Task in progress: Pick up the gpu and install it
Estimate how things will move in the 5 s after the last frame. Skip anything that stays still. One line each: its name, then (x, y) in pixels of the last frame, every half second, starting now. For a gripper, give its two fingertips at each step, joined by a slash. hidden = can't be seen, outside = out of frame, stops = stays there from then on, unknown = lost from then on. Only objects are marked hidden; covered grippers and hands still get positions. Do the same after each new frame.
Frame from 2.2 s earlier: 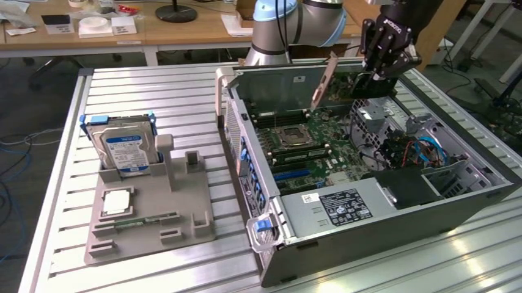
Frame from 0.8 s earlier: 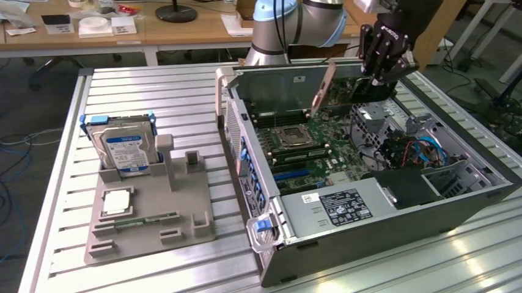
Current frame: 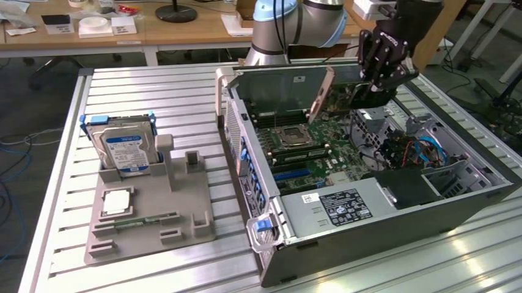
graphics card with metal bracket: (354, 95) (353, 96) (353, 96) (353, 96) (353, 96) (353, 97) (353, 97) (352, 98) (351, 99) (348, 101) (345, 103)
gripper: (362, 91)/(366, 97) (361, 93)/(366, 98) (361, 93)/(366, 98) (361, 93)/(366, 98) (361, 93)/(366, 99) (361, 93)/(366, 99) (361, 94)/(365, 100) (360, 94)/(365, 100) (359, 95)/(364, 101) (357, 97)/(362, 103) (354, 99)/(359, 105)

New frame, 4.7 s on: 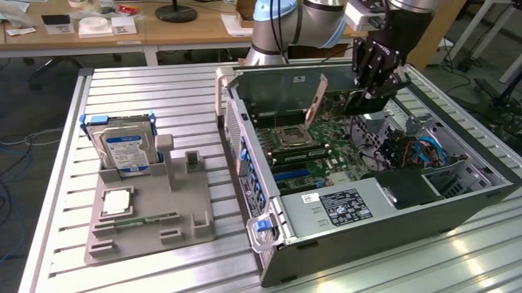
graphics card with metal bracket: (347, 102) (344, 103) (341, 105) (338, 106) (336, 108) (336, 110) (334, 112) (330, 115) (327, 117) stops
gripper: (356, 98)/(361, 104) (353, 99)/(357, 105) (348, 101)/(352, 107) (345, 102)/(349, 109) (344, 104)/(348, 110) (344, 107)/(349, 113) (342, 108)/(346, 115) (338, 110)/(342, 117) (335, 113)/(339, 119) stops

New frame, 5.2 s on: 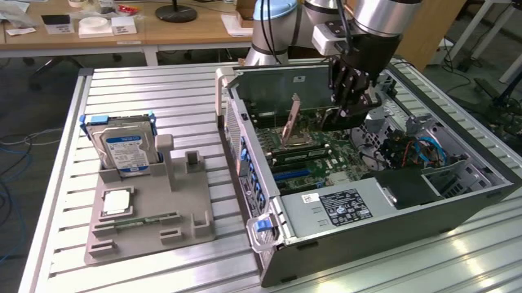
graphics card with metal bracket: (325, 119) (324, 121) (323, 123) (323, 124) (322, 125) (322, 126) (321, 128) (321, 129) stops
gripper: (334, 115)/(338, 121) (333, 117)/(337, 123) (333, 119)/(337, 125) (331, 121)/(335, 127) (331, 121)/(335, 127) (330, 121)/(334, 128) (329, 123)/(333, 130) (329, 125)/(333, 132) stops

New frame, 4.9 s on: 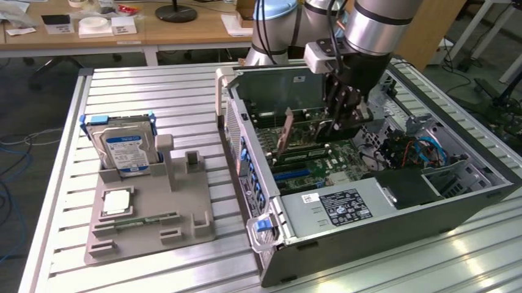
graphics card with metal bracket: (319, 132) (318, 134) (317, 136) (315, 138) (314, 139) (313, 140) (312, 142) (311, 142) stops
gripper: (328, 127)/(331, 133) (327, 129)/(331, 136) (325, 132)/(329, 138) (324, 134)/(328, 140) (323, 134)/(327, 141) (322, 136)/(326, 142) (321, 137)/(324, 143) (320, 138)/(323, 145) stops

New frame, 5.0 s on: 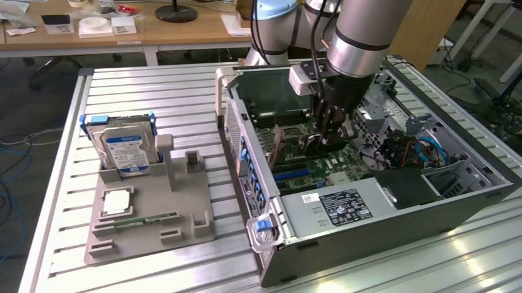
gripper: (317, 140)/(320, 147) (316, 142)/(319, 148) (314, 143)/(318, 149) (314, 143)/(317, 149) (313, 143)/(317, 150) (313, 144)/(317, 150) (312, 145)/(316, 151) (312, 146)/(315, 153) stops

